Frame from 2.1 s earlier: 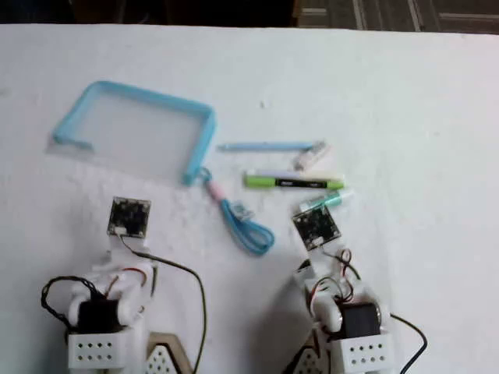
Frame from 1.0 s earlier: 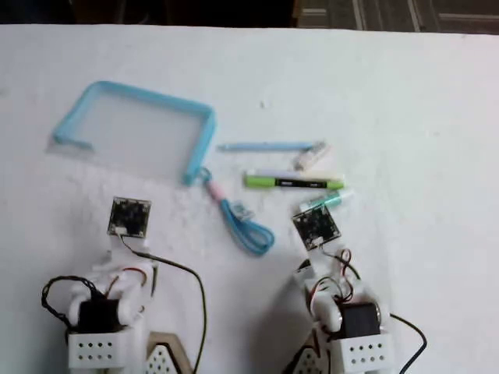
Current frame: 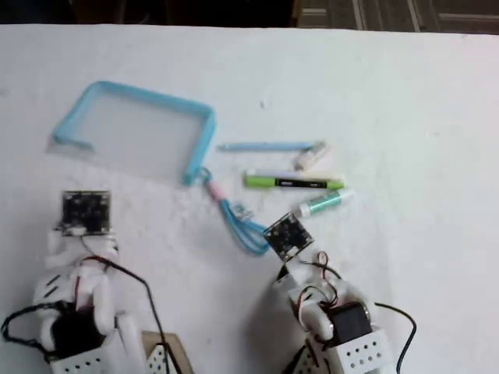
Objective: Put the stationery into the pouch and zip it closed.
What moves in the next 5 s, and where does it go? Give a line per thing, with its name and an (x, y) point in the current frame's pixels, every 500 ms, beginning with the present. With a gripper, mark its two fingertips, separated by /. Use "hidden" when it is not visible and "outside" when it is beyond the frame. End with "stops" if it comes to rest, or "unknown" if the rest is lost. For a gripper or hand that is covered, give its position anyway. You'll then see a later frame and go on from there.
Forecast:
clear pouch with blue zipper: (133, 132) (133, 132) (133, 132) (133, 132) (133, 132) (133, 131) (129, 145) (124, 162) (121, 171) (121, 170) (124, 165)
left gripper: (97, 238)/(87, 238) (92, 212)/(77, 212) (87, 185)/(66, 185) (97, 187)/(64, 187) (97, 187)/(64, 187) (96, 185)/(64, 185) (89, 163)/(49, 171) (96, 157)/(51, 168) (104, 147)/(55, 168) (112, 150)/(86, 162) (115, 161)/(106, 159)
right gripper: (290, 273)/(298, 267) (260, 241)/(272, 229) (231, 209)/(246, 191) (199, 189)/(220, 171) (209, 189)/(219, 181) (203, 168)/(210, 163) (156, 137)/(163, 131) (134, 125)/(141, 118) (134, 126)/(141, 119) (137, 124)/(144, 117) (156, 116)/(163, 109)

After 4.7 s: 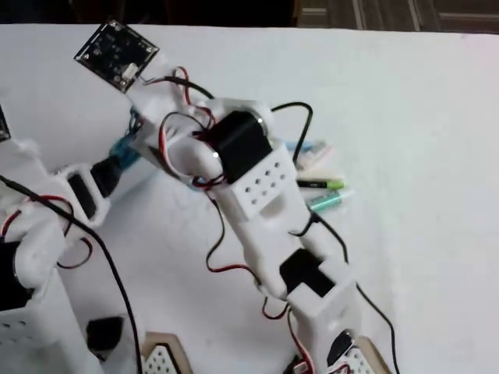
clear pouch with blue zipper: (122, 168) (126, 163) (131, 158) (128, 155) (112, 157) (100, 161) (100, 161) (100, 161) (100, 161) (100, 161) (108, 160)
light blue pen: (271, 146) (271, 146) (271, 146) (271, 146) (271, 146) (271, 146) (271, 146) (271, 146) (271, 149) (271, 159) hidden
small white eraser: (313, 156) hidden hidden hidden hidden hidden hidden hidden (314, 158) (320, 167) (321, 171)
left gripper: (119, 159)/(110, 158) (112, 162)/(103, 160) (105, 166)/(97, 162) (91, 167)/(82, 161) (65, 158)/(58, 152) (51, 148)/(45, 143) (51, 148)/(45, 143) (51, 148)/(45, 143) (51, 148)/(45, 143) (51, 148)/(45, 143) (61, 149)/(55, 144)
right gripper: (139, 123)/(146, 116) (168, 111)/(174, 105) (196, 100)/(203, 93) (219, 92)/(226, 84) (258, 123)/(265, 105) (306, 173)/(310, 144) (297, 174)/(299, 147) (268, 170)/(270, 143) (246, 167)/(246, 143) (246, 166)/(246, 154) (247, 110)/(254, 100)

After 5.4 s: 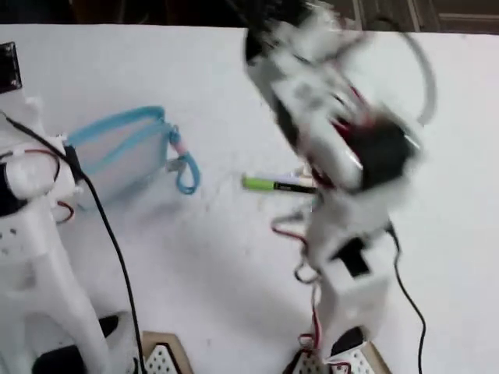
clear pouch with blue zipper: (117, 159) (126, 166) (126, 166) (126, 166) (127, 167) (129, 168) stops
light blue pen: hidden (245, 91) (195, 81) (270, 157) (257, 155) (215, 126) (174, 98) hidden hidden hidden hidden
left gripper: (72, 150)/(65, 145) (82, 166)/(76, 160) stops
right gripper: (249, 48)/(262, 37) (258, 48)/(281, 48) (199, 36)/(223, 36) (279, 119)/(304, 118) (265, 123)/(290, 118) (221, 100)/(244, 91) (176, 78)/(199, 65) (190, 78)/(219, 64) (217, 83)/(255, 71) (243, 107)/(283, 93) (257, 187)/(274, 161)

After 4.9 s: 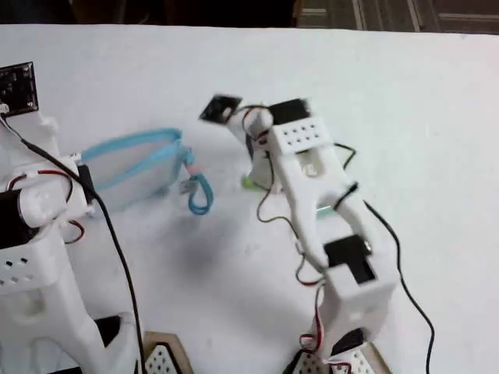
green and black marker: (292, 187) (292, 187) (291, 185) (290, 168) (274, 88) (258, 137) (233, 170) (176, 136) (152, 143) hidden hidden
pale pastel pen: (293, 179) (293, 181) (288, 190) (285, 191) (282, 191) (282, 191) (282, 191) (282, 191) (282, 191) hidden (282, 191)
green and white glue stick: (323, 210) (323, 212) hidden hidden (322, 233) hidden hidden (326, 242) (326, 242) hidden (326, 242)
right gripper: (256, 185)/(276, 159) (260, 194)/(267, 170) (263, 181)/(268, 168) (260, 152)/(268, 142) (260, 59)/(274, 54) (241, 114)/(259, 109) (216, 149)/(235, 144) (164, 105)/(180, 100) (143, 115)/(158, 109) (176, 106)/(226, 84) (230, 138)/(271, 116)

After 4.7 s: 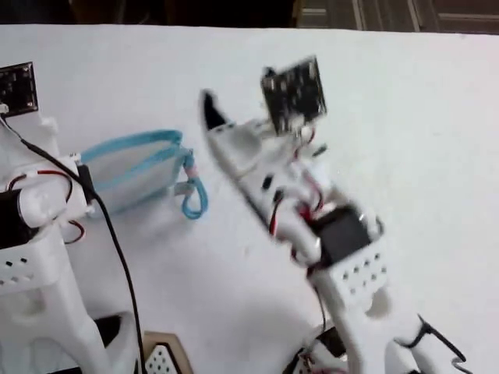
pale pastel pen: hidden (282, 191) (282, 188) (283, 175) (290, 183) (296, 193) (277, 187) (186, 79) (131, 141) (124, 160) (121, 170)
right gripper: (205, 90)/(267, 69) (249, 174)/(274, 152) (251, 181)/(263, 167) (256, 156)/(264, 148) (268, 154)/(277, 148) (278, 155)/(289, 151) (262, 152)/(275, 147) (184, 59)/(206, 54) (122, 137)/(146, 121) (178, 102)/(223, 76) (255, 155)/(292, 122)

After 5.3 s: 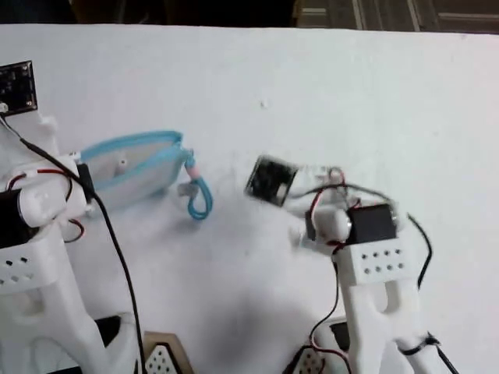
green and white glue stick: (326, 242) hidden hidden hidden hidden (306, 235) (247, 143) (171, 108) (128, 129) hidden hidden
right gripper: (309, 238)/(324, 203) (313, 263)/(324, 230) (315, 258)/(322, 228) (316, 246)/(321, 227) (313, 230)/(321, 214) (288, 223)/(306, 213) (233, 133)/(265, 128) (154, 102)/(188, 96) (117, 130)/(157, 111) (181, 112)/(235, 91) (260, 70)/(310, 64)

